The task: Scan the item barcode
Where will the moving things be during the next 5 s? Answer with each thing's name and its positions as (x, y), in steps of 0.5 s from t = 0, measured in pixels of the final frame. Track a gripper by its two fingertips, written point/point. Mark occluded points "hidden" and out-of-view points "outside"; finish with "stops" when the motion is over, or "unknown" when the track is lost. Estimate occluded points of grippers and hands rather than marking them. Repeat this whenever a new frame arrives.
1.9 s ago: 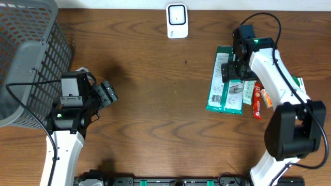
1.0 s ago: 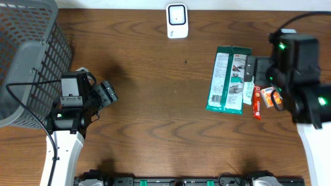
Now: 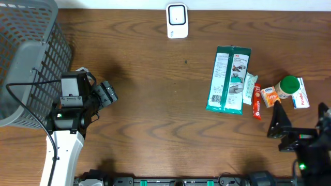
robot's left gripper: (92, 99)/(112, 88) (92, 99)/(112, 88) (92, 99)/(112, 88) (92, 99)/(112, 88) (92, 99)/(112, 88) (92, 99)/(112, 88) (92, 99)/(112, 88) (92, 99)/(112, 88) (89, 97)/(110, 86) (80, 97)/(102, 87) (65, 110)/(89, 101)
robot's right gripper: (276, 100)/(317, 102) (264, 99)/(299, 101) (256, 97)/(288, 99) (249, 99)/(278, 102) (245, 103)/(273, 107) (240, 105)/(269, 105) stops

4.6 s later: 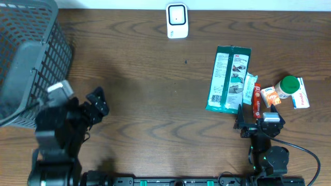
robot's left gripper: (77, 98)/(100, 89) (63, 113)/(88, 104) (60, 121)/(85, 115) (52, 120)/(78, 116) (22, 121)/(54, 131) (48, 104)/(75, 109) (62, 99)/(86, 101) (70, 98)/(92, 99) (86, 105)/(106, 100) (86, 107)/(110, 104) (87, 107)/(110, 104)

